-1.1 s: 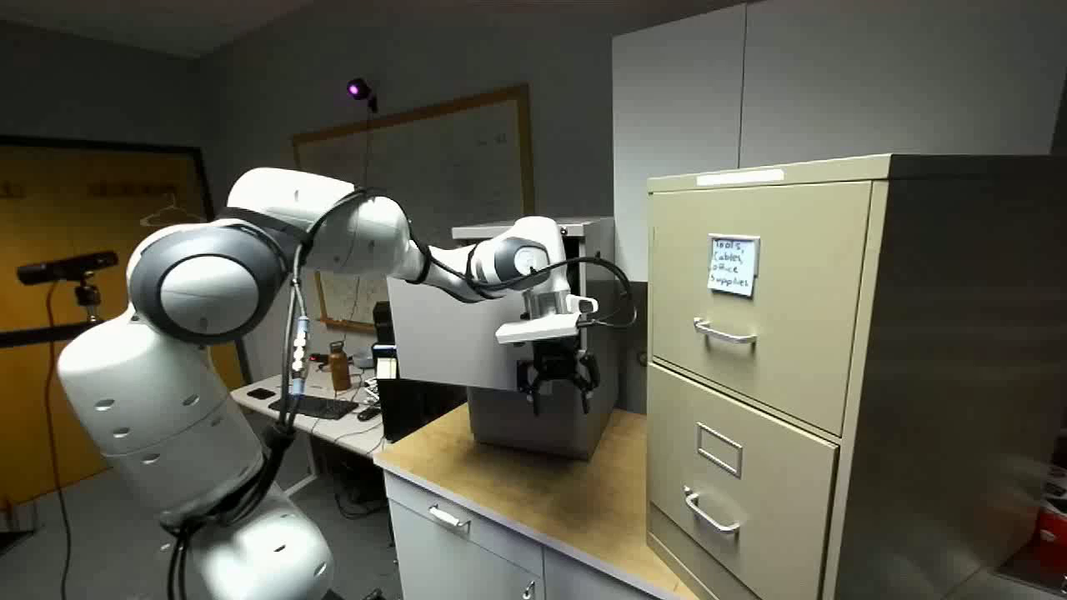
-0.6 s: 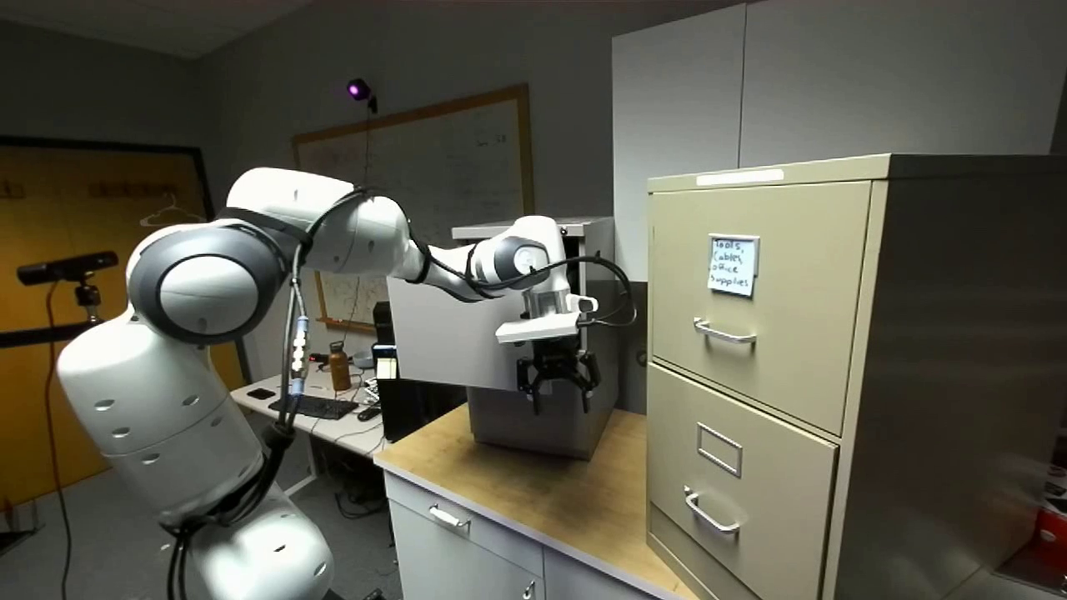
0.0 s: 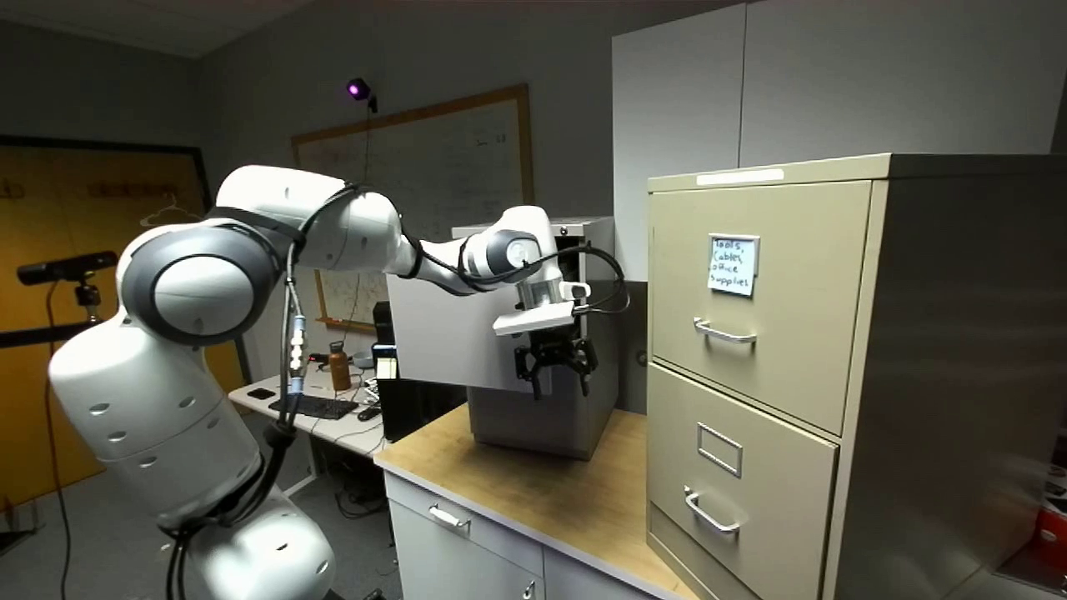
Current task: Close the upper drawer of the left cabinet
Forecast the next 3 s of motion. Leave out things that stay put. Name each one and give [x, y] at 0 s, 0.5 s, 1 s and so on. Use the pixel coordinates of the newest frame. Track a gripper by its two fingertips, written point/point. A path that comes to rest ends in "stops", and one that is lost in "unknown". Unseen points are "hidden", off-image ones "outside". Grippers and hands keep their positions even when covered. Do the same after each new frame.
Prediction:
grey cabinet drawer: [475, 323] [475, 323] [477, 322] [484, 316] [495, 308] [505, 303] [515, 297]
gripper: [586, 394]/[542, 399] [566, 359]/[544, 363] [548, 346]/[548, 346] [541, 332]/[540, 332] [537, 309]/[537, 309] [545, 299]/[544, 299] [545, 299]/[545, 299]

